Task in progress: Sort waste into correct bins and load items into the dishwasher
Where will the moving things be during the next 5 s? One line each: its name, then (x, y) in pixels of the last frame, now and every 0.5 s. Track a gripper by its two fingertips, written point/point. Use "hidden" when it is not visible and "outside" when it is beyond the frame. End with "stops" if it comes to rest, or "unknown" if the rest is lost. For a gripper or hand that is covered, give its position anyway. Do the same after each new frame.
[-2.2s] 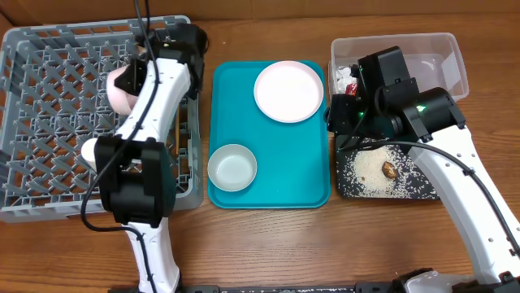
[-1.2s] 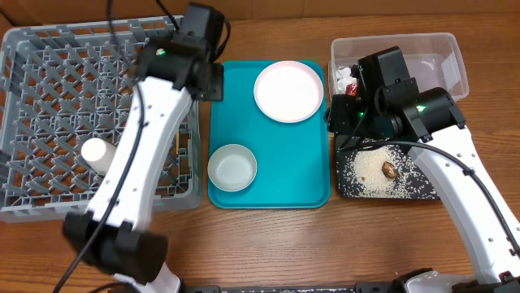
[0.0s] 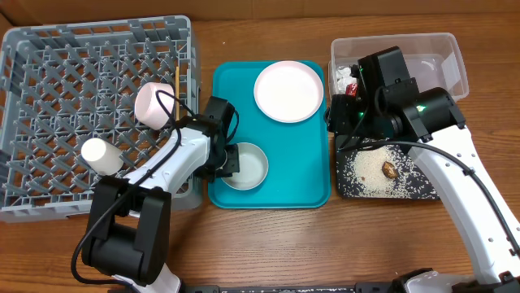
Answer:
pale grey bowl: (244, 166) (239, 149) (163, 103) (61, 83) (67, 101) (73, 99) (97, 103) (110, 107) stops
pink plate: (288, 91) (288, 91) (288, 91) (288, 91) (288, 91) (288, 91) (288, 91) (288, 91) (288, 91) (286, 97) (264, 109)
robot's left gripper: (223, 173)/(227, 172) (227, 162)/(227, 162) (118, 100)/(118, 100) (40, 97)/(40, 97) (51, 100)/(52, 100) (61, 96)/(61, 96) (82, 90)/(100, 93) (140, 68)/(172, 70) (240, 70)/(276, 71) (251, 111)/(264, 108) (236, 119)/(236, 119)

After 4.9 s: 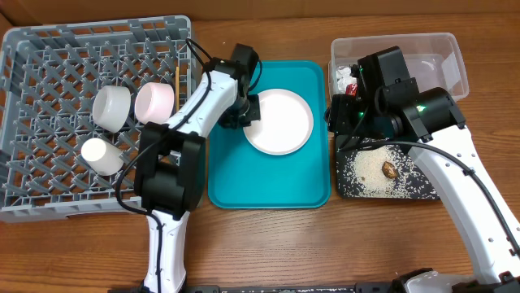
pink plate: (278, 121) (208, 59) (82, 61) (20, 74) (29, 81) (51, 85) (73, 90) (83, 92) hidden hidden hidden
robot's left gripper: (242, 124)/(243, 124) (161, 64)/(162, 64) (63, 65)/(63, 65) outside (5, 75)/(5, 75) (24, 83)/(24, 83) (64, 71)/(74, 75) (54, 68)/(89, 77) (93, 71)/(146, 73) (92, 103)/(154, 99) (106, 102)/(163, 96)
robot's right gripper: (327, 117)/(349, 121) (327, 118)/(349, 122) (327, 118)/(349, 122) (327, 118)/(349, 122) (327, 118)/(349, 122) (327, 118)/(349, 122) (327, 118)/(349, 121) (328, 117)/(349, 121) (327, 110)/(352, 114) (336, 86)/(384, 85) (337, 101)/(384, 101)

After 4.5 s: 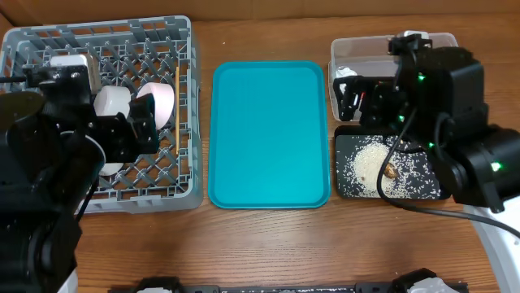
robot's left gripper: (92, 103)/(154, 99) (106, 102)/(163, 96) (117, 96)/(170, 89) (129, 93)/(178, 85) (139, 95)/(184, 87) (146, 98)/(189, 90) (145, 98)/(188, 90) (131, 50)/(187, 49) (98, 138)/(152, 129) (103, 166)/(154, 156) (120, 170)/(165, 161)
robot's right gripper: (336, 86)/(384, 85) (337, 101)/(384, 101) (392, 88)/(453, 75) (400, 144)/(452, 141) (383, 164)/(431, 157) (376, 167)/(420, 161) stops

